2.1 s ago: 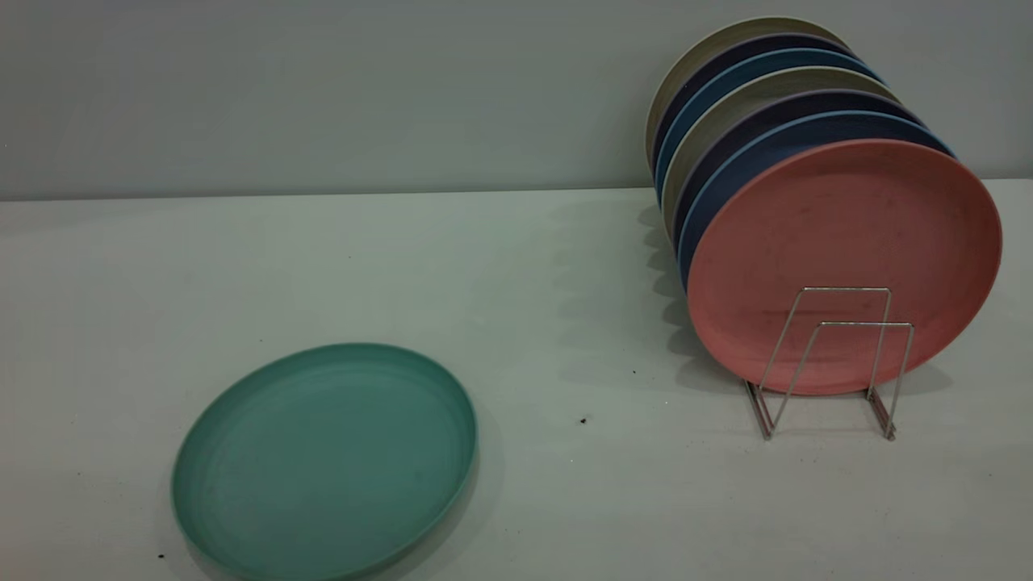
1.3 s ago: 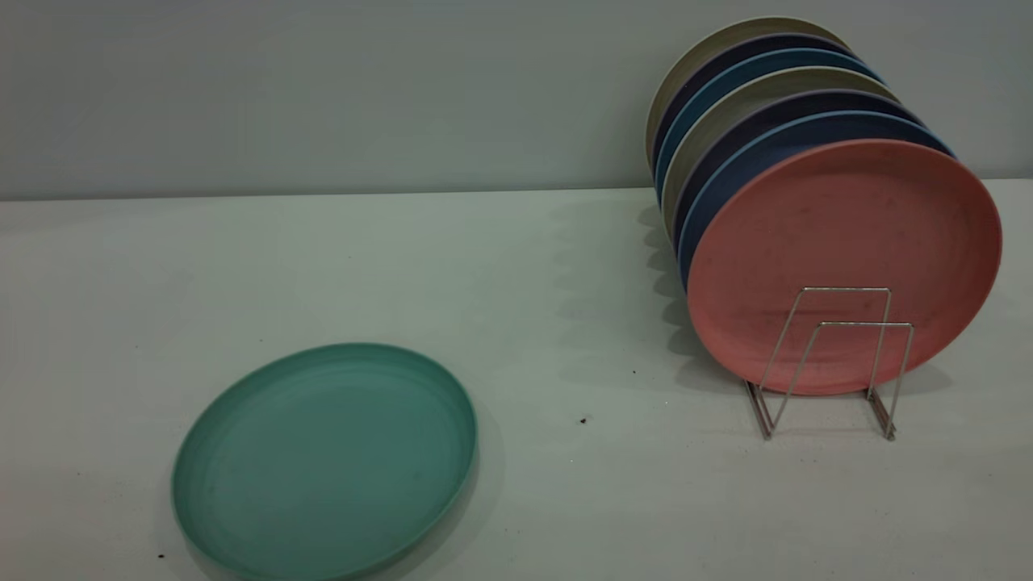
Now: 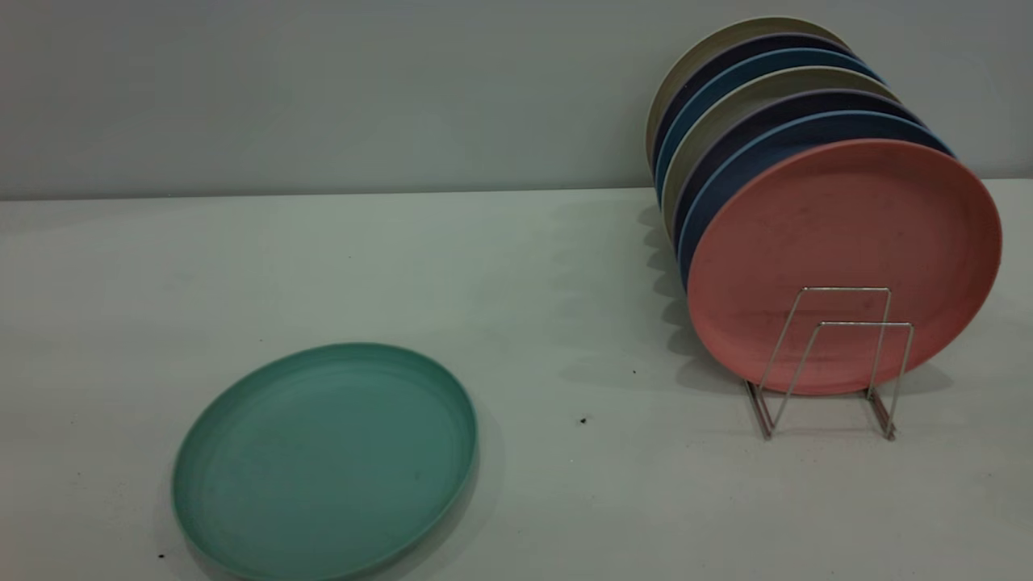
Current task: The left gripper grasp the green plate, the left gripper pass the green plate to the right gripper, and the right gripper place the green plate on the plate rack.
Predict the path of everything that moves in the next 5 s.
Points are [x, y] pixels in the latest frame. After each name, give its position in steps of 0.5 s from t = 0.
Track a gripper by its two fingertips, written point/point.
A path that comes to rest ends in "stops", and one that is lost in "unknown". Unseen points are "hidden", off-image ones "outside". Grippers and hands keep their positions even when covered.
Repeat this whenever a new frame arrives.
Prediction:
green plate: [326, 463] [326, 463] [326, 463] [326, 463] [326, 463] [327, 461] [329, 459] [339, 427] [361, 345] [408, 311] [429, 307]
robot's left gripper: outside outside [70, 264]/[137, 258] [136, 362]/[180, 341] [186, 406]/[227, 391] [208, 440]/[248, 426] [231, 444]/[235, 442] [224, 400]/[226, 400] [279, 298]/[279, 299] [328, 256]/[329, 256] [371, 265]/[371, 266]
robot's right gripper: outside outside [641, 147]/[690, 145] [598, 180]/[646, 180] [605, 172]/[655, 171] [607, 169]/[658, 168] [607, 169]/[658, 167] [606, 168]/[656, 167] [572, 205]/[618, 202] [505, 222]/[545, 222] [506, 262]/[546, 263]

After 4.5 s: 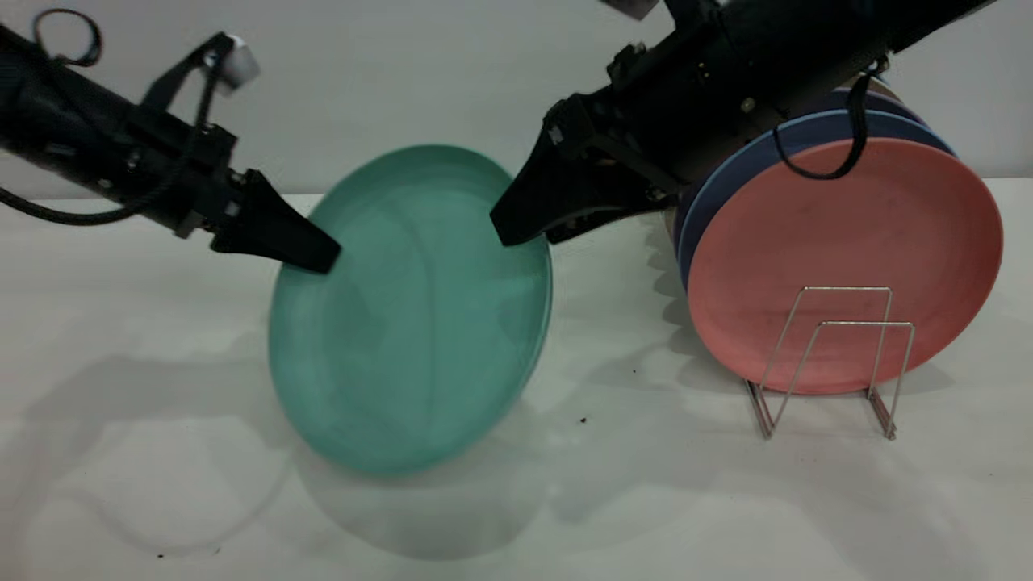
green plate: [410, 310] [430, 307] [450, 304] [473, 294] [506, 255] [614, 211] [775, 153] [832, 154] [860, 166] [858, 184] [841, 240]
robot's left gripper: [331, 257]/[332, 257] [372, 265]/[373, 265] [382, 249]/[383, 250] [379, 249]/[393, 248] [364, 224]/[381, 220] [302, 179]/[318, 172] [274, 176]/[290, 167] stops
robot's right gripper: [503, 225]/[544, 225] [505, 263]/[545, 263] [528, 269]/[543, 269] [533, 265]/[545, 264] [581, 218]/[589, 213] [658, 199]/[661, 188] [804, 70]/[800, 53] [922, 56]/[920, 41] [889, 98]/[886, 83] [885, 125]/[881, 111] [865, 160]/[861, 143]

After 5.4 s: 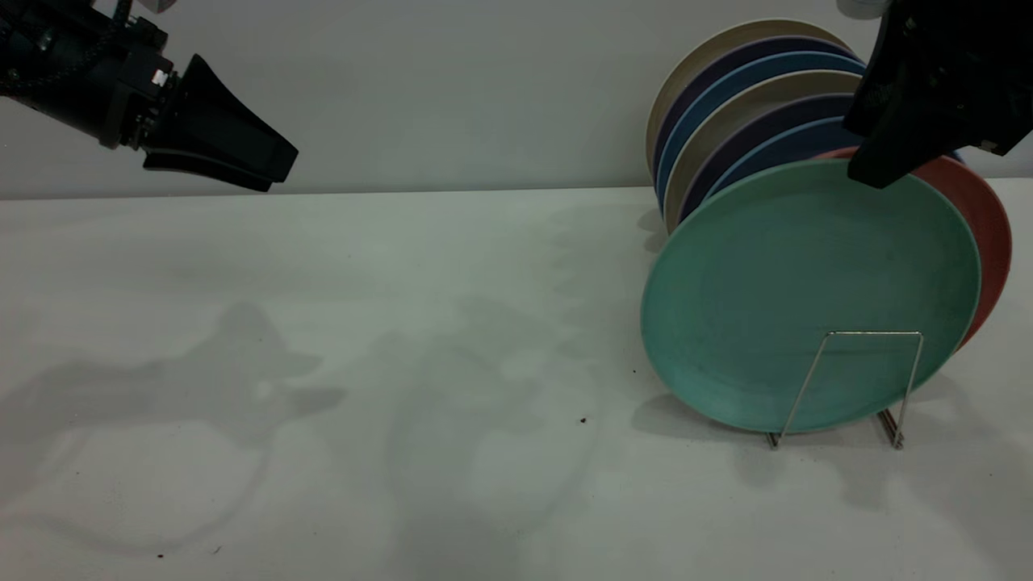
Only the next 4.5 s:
robot's left gripper: [275, 177]/[291, 166] [276, 178]/[291, 166] [276, 178]/[291, 166] [202, 76]/[224, 42] outside outside outside outside outside outside
robot's right gripper: [865, 179]/[857, 135] [892, 89]/[887, 36] [899, 101]/[895, 51] outside outside outside outside outside outside outside

